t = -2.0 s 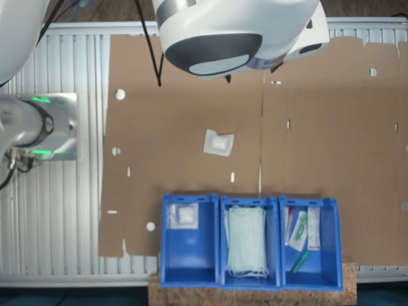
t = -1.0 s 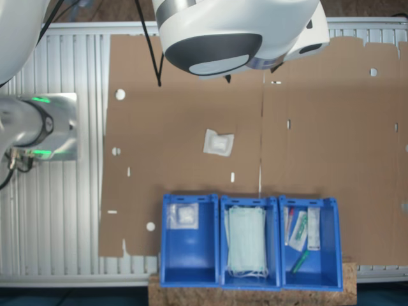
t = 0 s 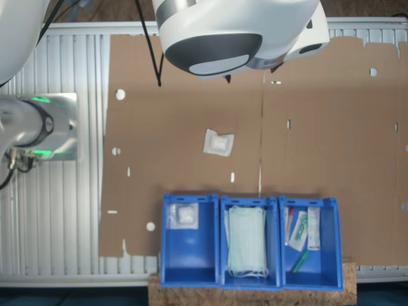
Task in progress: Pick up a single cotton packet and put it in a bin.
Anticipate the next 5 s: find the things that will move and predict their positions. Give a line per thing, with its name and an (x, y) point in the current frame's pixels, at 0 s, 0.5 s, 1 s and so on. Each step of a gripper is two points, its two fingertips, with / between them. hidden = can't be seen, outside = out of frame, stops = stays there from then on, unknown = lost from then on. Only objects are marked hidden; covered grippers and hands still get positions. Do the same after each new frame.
gripper: (270, 71)/(229, 80) (270, 71)/(229, 80) (270, 71)/(229, 80) (270, 71)/(229, 80) (270, 71)/(229, 80) (270, 71)/(229, 80) (270, 71)/(229, 80) (270, 72)/(229, 80) (260, 83)/(221, 90) (247, 106)/(211, 110) (236, 124)/(202, 127)

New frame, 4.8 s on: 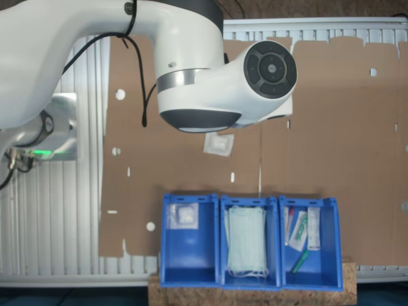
gripper: (240, 117)/(205, 121) (233, 130)/(200, 133) (236, 132)/(205, 137) (233, 133)/(204, 137) (234, 134)/(206, 138) (235, 134)/(208, 139) (236, 138)/(210, 142) (240, 143)/(214, 146) (241, 146)/(214, 149) stops

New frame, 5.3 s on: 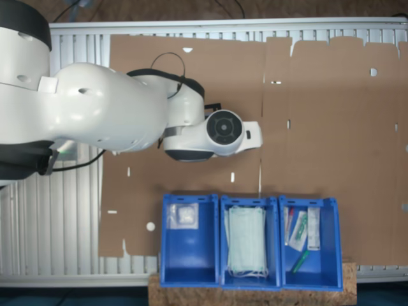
gripper: (238, 146)/(212, 149) (238, 146)/(212, 149) (237, 146)/(213, 149) (228, 147)/(223, 148) (227, 147)/(224, 148) (230, 147)/(227, 147) (231, 155)/(228, 155) (220, 189)/(216, 189) (202, 225)/(198, 225) (194, 249)/(190, 249) (194, 251)/(190, 251)

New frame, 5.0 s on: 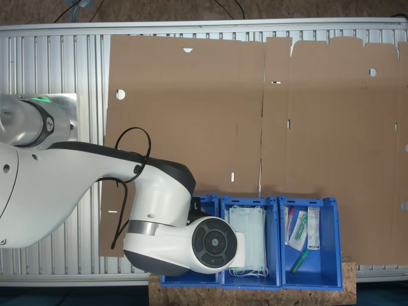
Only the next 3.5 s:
gripper: (194, 251)/(190, 251) (193, 254)/(189, 254) (193, 255)/(189, 255) (198, 255)/(183, 255) (207, 254)/(174, 256) stops

